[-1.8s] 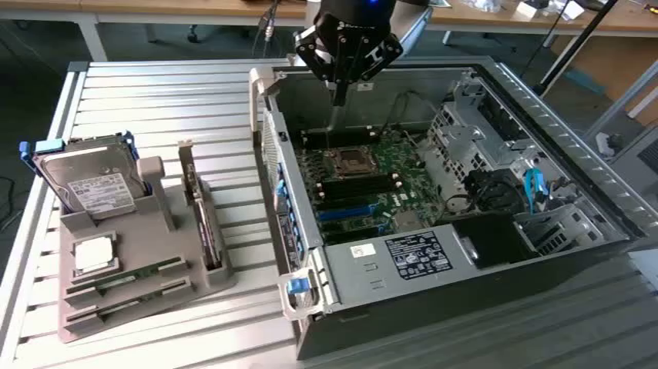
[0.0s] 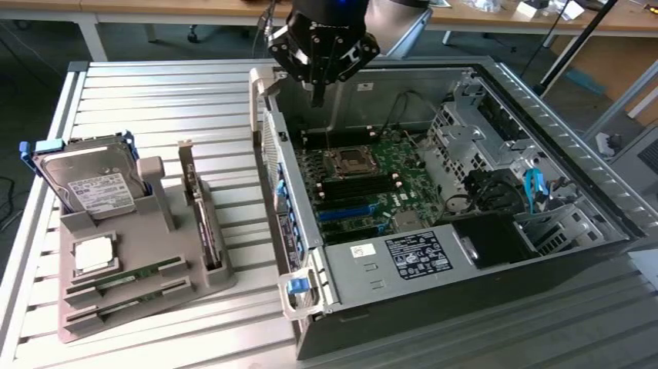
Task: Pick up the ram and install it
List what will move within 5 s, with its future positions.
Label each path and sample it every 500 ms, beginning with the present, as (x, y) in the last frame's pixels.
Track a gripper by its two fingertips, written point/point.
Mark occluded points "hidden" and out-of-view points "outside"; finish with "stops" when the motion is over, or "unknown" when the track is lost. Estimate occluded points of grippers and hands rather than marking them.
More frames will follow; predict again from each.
gripper: (317, 99)/(316, 99) (303, 100)/(302, 100) (277, 102)/(277, 102) (257, 104)/(256, 104) (233, 107)/(232, 107) (221, 112)/(220, 112) (216, 118)/(216, 118) (213, 125)/(213, 125) (212, 134)/(212, 134) (213, 143)/(212, 143) (213, 154)/(213, 154)

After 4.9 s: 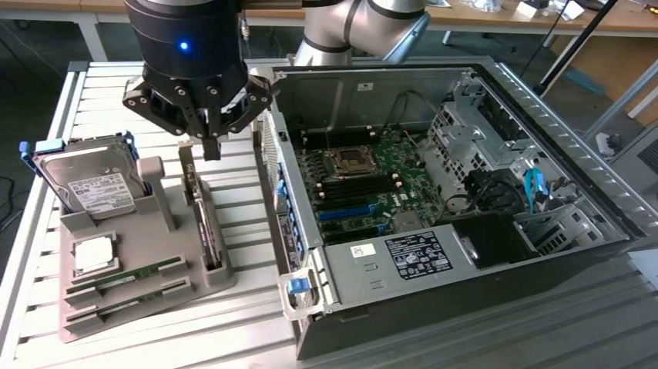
gripper: (213, 152)/(213, 152) (210, 162)/(210, 162) (195, 171)/(195, 171) (187, 181)/(186, 181) (185, 194)/(184, 194) (181, 212)/(181, 212) (178, 221)/(178, 221) (155, 231)/(154, 231) (145, 240)/(144, 240) (136, 252)/(135, 252) (130, 263)/(130, 263)

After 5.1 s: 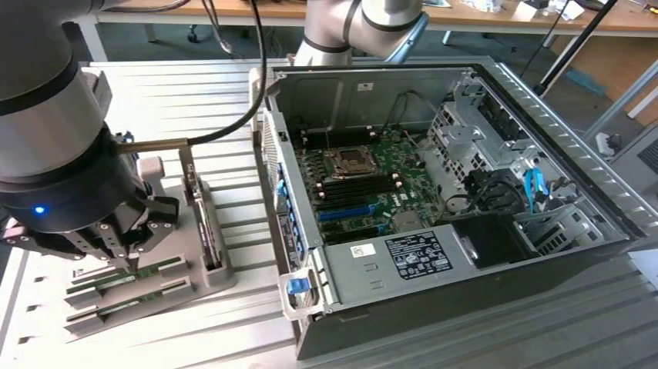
gripper: (130, 265)/(129, 265) (128, 271)/(128, 271) (127, 275)/(127, 276) (129, 279)/(129, 279) (130, 280)/(129, 280) (130, 280)/(129, 280) (130, 280)/(129, 280) (129, 278)/(128, 278) (124, 272)/(123, 272) (117, 263)/(116, 263) (112, 257)/(111, 257)

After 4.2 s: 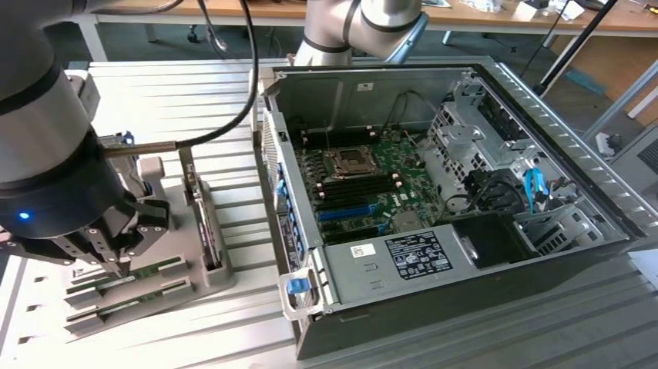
gripper: (121, 268)/(121, 269) (114, 259)/(113, 259) stops

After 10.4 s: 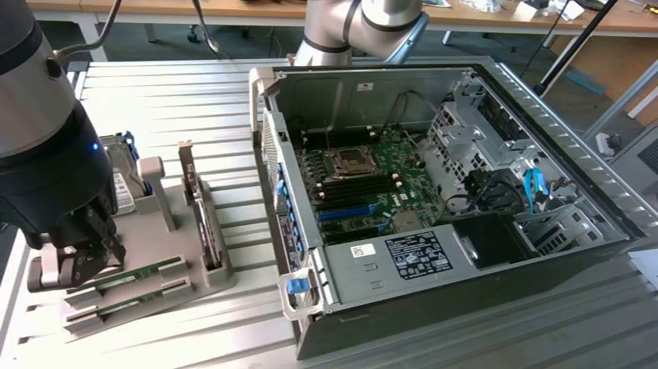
gripper: (114, 256)/(114, 257) (114, 256)/(114, 257) (115, 252)/(114, 262) (116, 242)/(113, 273) (118, 246)/(115, 276) (122, 251)/(119, 281) (125, 256)/(122, 285) (128, 260)/(125, 289) (131, 265)/(129, 293) (137, 267)/(136, 296) (139, 273)/(138, 301)

